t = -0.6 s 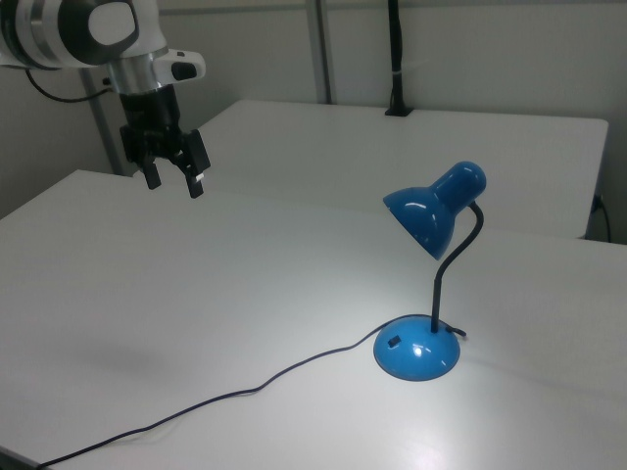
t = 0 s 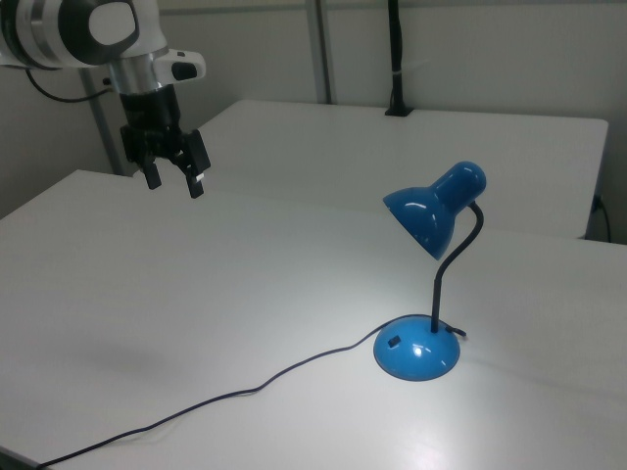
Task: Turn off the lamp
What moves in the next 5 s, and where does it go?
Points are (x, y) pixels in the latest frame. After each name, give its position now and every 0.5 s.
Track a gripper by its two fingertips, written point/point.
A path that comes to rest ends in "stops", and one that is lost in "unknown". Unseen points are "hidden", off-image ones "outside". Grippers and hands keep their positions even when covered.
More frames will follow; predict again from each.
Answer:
gripper: (199, 197)/(161, 189) (192, 201)/(171, 198) (189, 202)/(188, 202) (253, 219)/(253, 219) (308, 294)/(308, 294) (358, 333)/(358, 333) (380, 341)/(380, 341) (391, 338)/(391, 338) (391, 343)/(391, 342) (391, 345)/(390, 345) (340, 332)/(339, 332)

